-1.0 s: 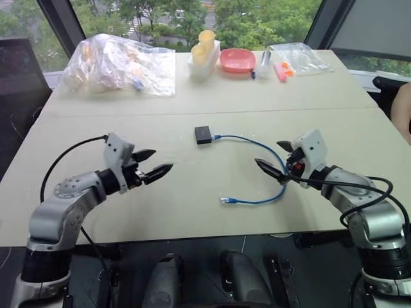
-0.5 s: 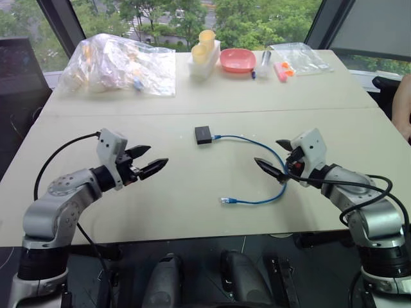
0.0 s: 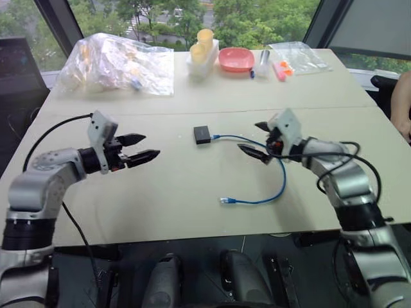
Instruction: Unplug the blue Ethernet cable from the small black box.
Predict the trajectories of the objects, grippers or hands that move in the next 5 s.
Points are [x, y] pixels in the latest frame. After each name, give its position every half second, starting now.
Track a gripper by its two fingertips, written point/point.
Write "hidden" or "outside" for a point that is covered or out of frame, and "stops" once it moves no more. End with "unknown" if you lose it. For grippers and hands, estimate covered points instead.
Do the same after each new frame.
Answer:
small black box: [203, 135] [198, 135] [200, 127] [202, 118] [202, 107] [204, 108] [195, 103] [189, 89] [193, 92] [196, 95] [196, 95]
blue Ethernet cable: [256, 169] [252, 170] [252, 168] [253, 166] [253, 162] [254, 163] [245, 160] [249, 150] [251, 151] [254, 152] [259, 150]
left gripper: [146, 137]/[161, 151] [141, 141]/[154, 155] [157, 129]/[168, 141] [175, 112]/[185, 122] [196, 99]/[200, 108] [198, 101]/[199, 106] [189, 96]/[191, 101] [186, 82]/[187, 85] [191, 85]/[192, 89] stops
right gripper: [254, 124]/[237, 145] [227, 130]/[215, 148] [222, 125]/[213, 139] [219, 120]/[214, 129] [216, 112]/[215, 117] [217, 114]/[216, 119] [246, 103]/[225, 130] [214, 105]/[211, 102] [210, 103]/[207, 101] [210, 100]/[207, 99] [213, 97]/[211, 95]

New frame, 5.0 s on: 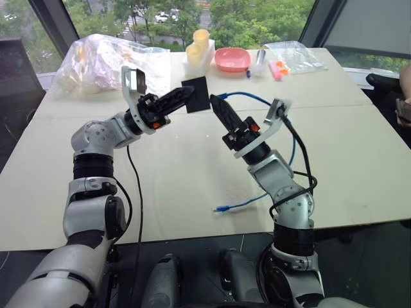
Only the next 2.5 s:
small black box: [196, 95] [177, 90] [205, 112] [228, 127] [230, 151] [217, 146]
blue Ethernet cable: [259, 150] [277, 144] [286, 163] [280, 176] stops
left gripper: [193, 87]/[195, 90] [173, 84]/[175, 87] [202, 107]/[204, 112] [227, 123]/[231, 130] [223, 131]/[240, 148] [168, 105]/[188, 122]
right gripper: [213, 97]/[211, 95] [256, 85]/[253, 85] [252, 119]/[249, 119] [265, 139]/[241, 153] [270, 141]/[243, 150] [279, 151]/[258, 160]

